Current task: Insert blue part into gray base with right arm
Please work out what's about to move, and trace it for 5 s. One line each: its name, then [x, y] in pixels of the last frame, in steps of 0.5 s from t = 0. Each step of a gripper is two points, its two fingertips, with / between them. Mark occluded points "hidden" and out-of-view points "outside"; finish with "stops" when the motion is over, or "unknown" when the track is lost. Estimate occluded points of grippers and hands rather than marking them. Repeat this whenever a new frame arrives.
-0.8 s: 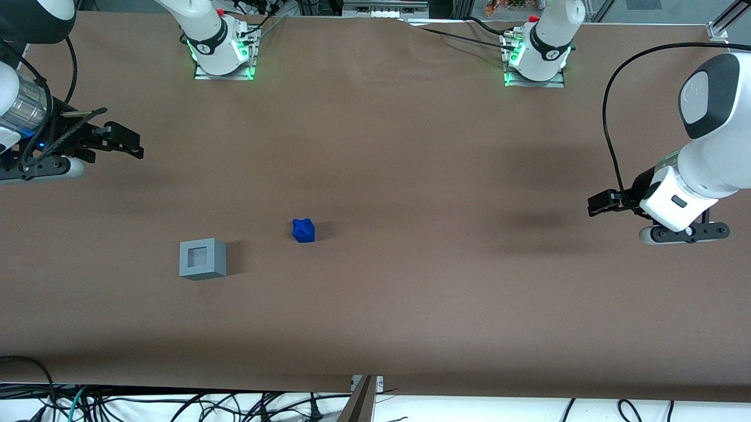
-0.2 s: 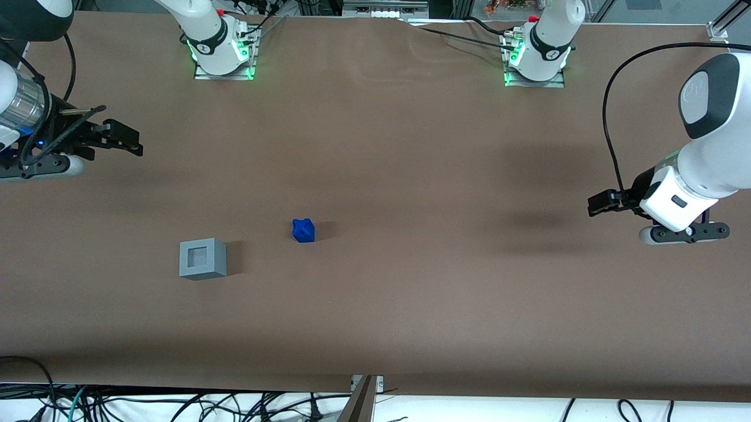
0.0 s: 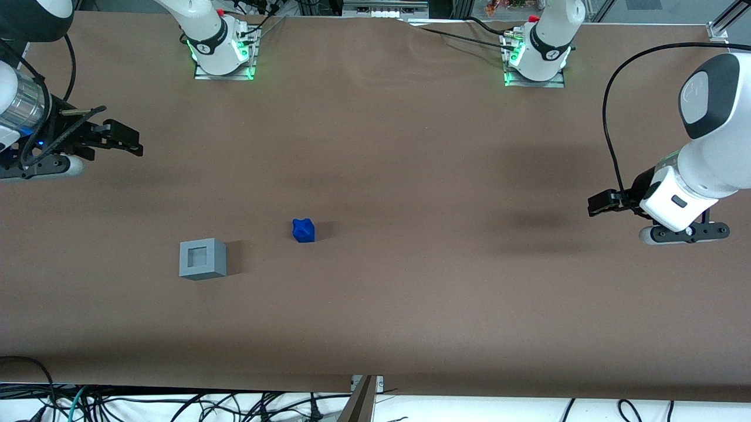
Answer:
blue part: [304, 231] [304, 231] [304, 231] [304, 231] [304, 231] [304, 231] [304, 231] [304, 231] [302, 231] [298, 233] [274, 237]
gripper: [96, 157]/[139, 152] [96, 156]/[139, 152] [96, 156]/[139, 151] [96, 156]/[139, 151] [101, 159]/[145, 155] [194, 195]/[232, 195] [273, 225]/[306, 229] [287, 227]/[318, 232] [292, 230]/[316, 233] [296, 231]/[313, 232] [269, 236]/[288, 234]

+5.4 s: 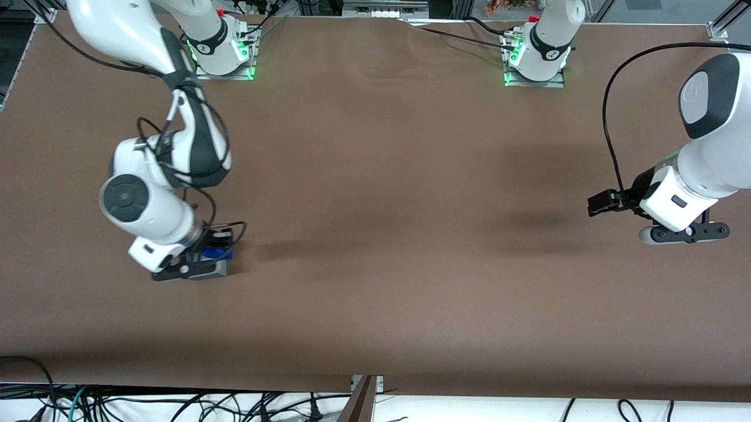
blue part: [216, 247] [187, 251] [184, 251] [189, 252] stops
gripper: [207, 250]/[227, 247] [175, 254]/[195, 252] [173, 254]/[192, 252] [177, 254]/[196, 251] [178, 255]/[197, 251] [178, 256]/[197, 253] [178, 259]/[197, 255] [183, 260]/[201, 257] [173, 262]/[207, 256] [144, 238]/[182, 232] [97, 171]/[139, 165]

